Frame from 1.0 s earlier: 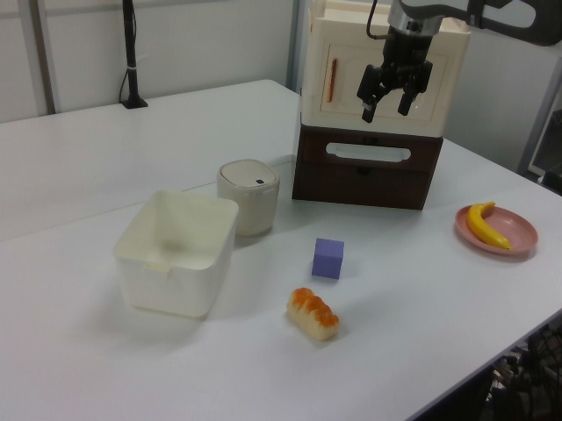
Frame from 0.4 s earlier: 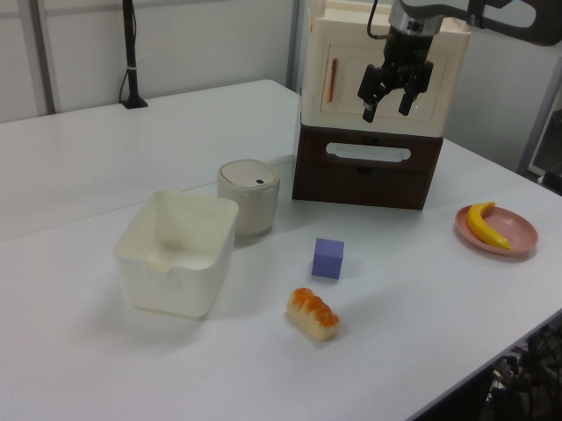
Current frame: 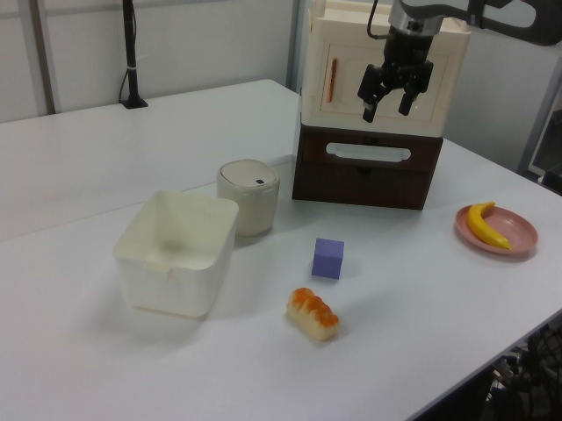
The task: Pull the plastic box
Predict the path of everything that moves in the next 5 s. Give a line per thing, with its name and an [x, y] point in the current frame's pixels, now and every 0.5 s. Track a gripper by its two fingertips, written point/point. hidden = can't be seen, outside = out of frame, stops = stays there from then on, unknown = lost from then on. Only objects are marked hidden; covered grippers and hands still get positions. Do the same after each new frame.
gripper: [402, 114]/[369, 121] [402, 114]/[369, 121] [402, 114]/[369, 121] [402, 114]/[369, 121] [391, 119]/[357, 122] [304, 140]/[274, 147] [237, 174]/[211, 189] [210, 201]/[191, 223] [209, 215]/[194, 240] [211, 227]/[204, 254] [217, 233]/[216, 261]

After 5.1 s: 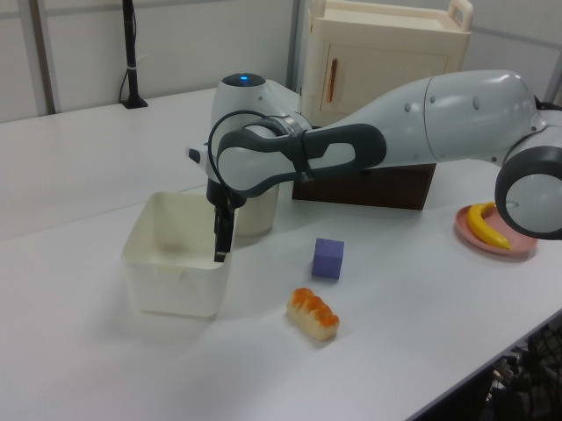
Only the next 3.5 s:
white plastic box: [180, 254] [201, 256] [227, 257] [237, 256] stops
gripper: [220, 232]/[219, 260] [243, 232]/[242, 259] [269, 230]/[270, 257] [277, 230]/[279, 256] [262, 197]/[249, 221] [335, 153]/[300, 160] [416, 118]/[377, 118] [385, 135]/[346, 137]

